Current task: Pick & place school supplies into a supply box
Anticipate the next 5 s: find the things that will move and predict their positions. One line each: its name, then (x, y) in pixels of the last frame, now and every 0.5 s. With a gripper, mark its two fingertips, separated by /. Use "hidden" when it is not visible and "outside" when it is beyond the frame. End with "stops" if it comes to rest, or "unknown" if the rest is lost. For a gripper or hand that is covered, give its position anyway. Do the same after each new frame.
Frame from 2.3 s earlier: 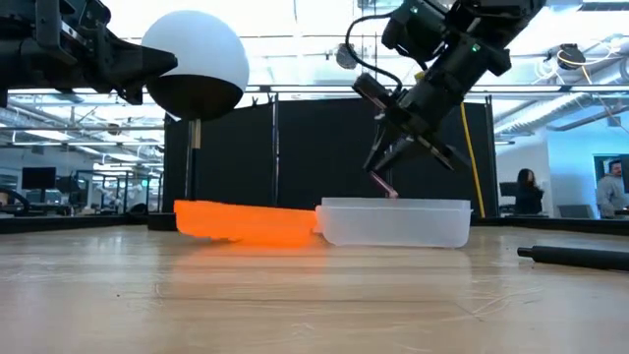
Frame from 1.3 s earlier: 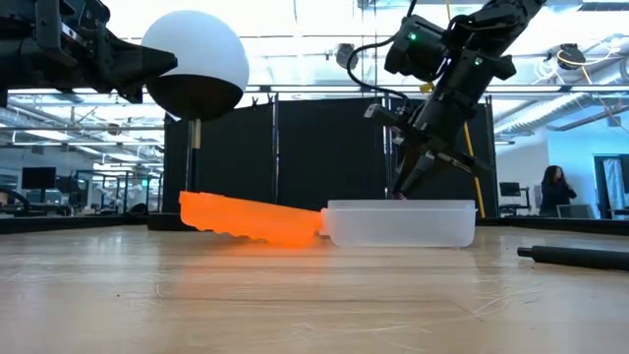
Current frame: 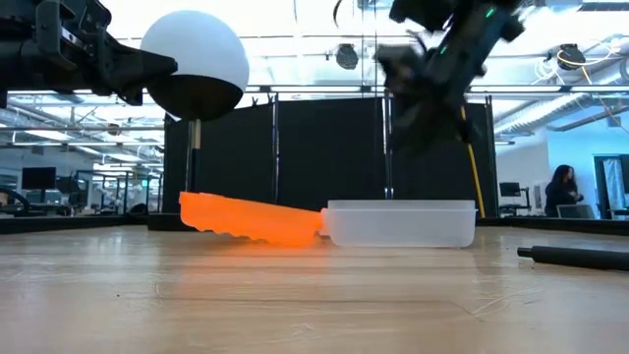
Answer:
black marker: (580, 258) (580, 258) (580, 258) (580, 258) (580, 258) (580, 258) (580, 258) (581, 257) (578, 207) (487, 132) (398, 138)
robot's right gripper: (384, 150)/(394, 159) (461, 70)/(461, 70) (562, 96)/(562, 96) outside outside outside outside outside outside (477, 114)/(480, 116) (375, 123)/(378, 125)

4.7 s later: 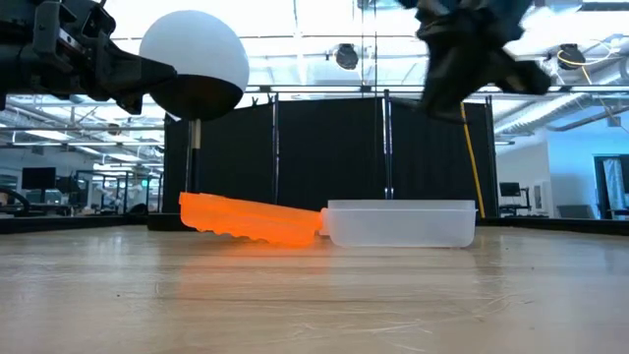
black marker: (429, 110) (376, 156) hidden hidden hidden hidden hidden hidden hidden hidden hidden
robot's left gripper: (177, 71)/(174, 68) (177, 72)/(174, 69) (177, 74)/(174, 71) (177, 74)/(174, 71) (172, 51)/(168, 47) (158, 24)/(153, 21) (173, 67)/(170, 64) (168, 114)/(165, 112) (128, 29)/(128, 29) (125, 42)/(125, 42) (109, 28)/(109, 28)
robot's right gripper: (428, 107)/(433, 110) (371, 151)/(375, 153) (358, 230)/(362, 232) (341, 193)/(357, 204) (385, 91)/(387, 95) (429, 86)/(429, 86) (445, 81)/(445, 81) (450, 47)/(450, 47) (487, 22)/(487, 22) (480, 63)/(480, 63) (504, 28)/(504, 28)

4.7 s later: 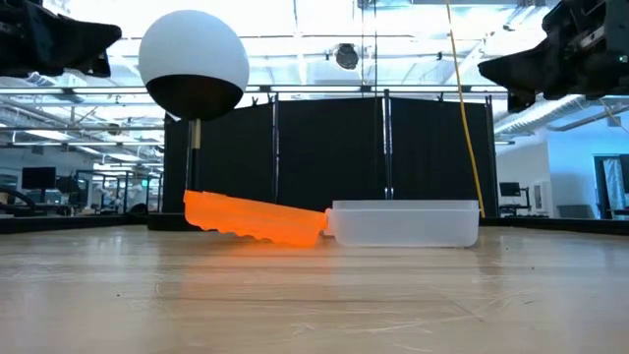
robot's left gripper: (118, 31)/(118, 31) (109, 27)/(109, 27) (115, 28)/(115, 28) (104, 29)/(104, 29) (138, 74)/(138, 74) (142, 81)/(141, 81) (146, 80)/(142, 78) (146, 76)/(142, 74) stops
robot's right gripper: (485, 53)/(485, 53) (517, 15)/(517, 15) (519, 22)/(519, 22) (525, 31)/(525, 31) (514, 75)/(514, 75) (516, 84)/(516, 84) stops

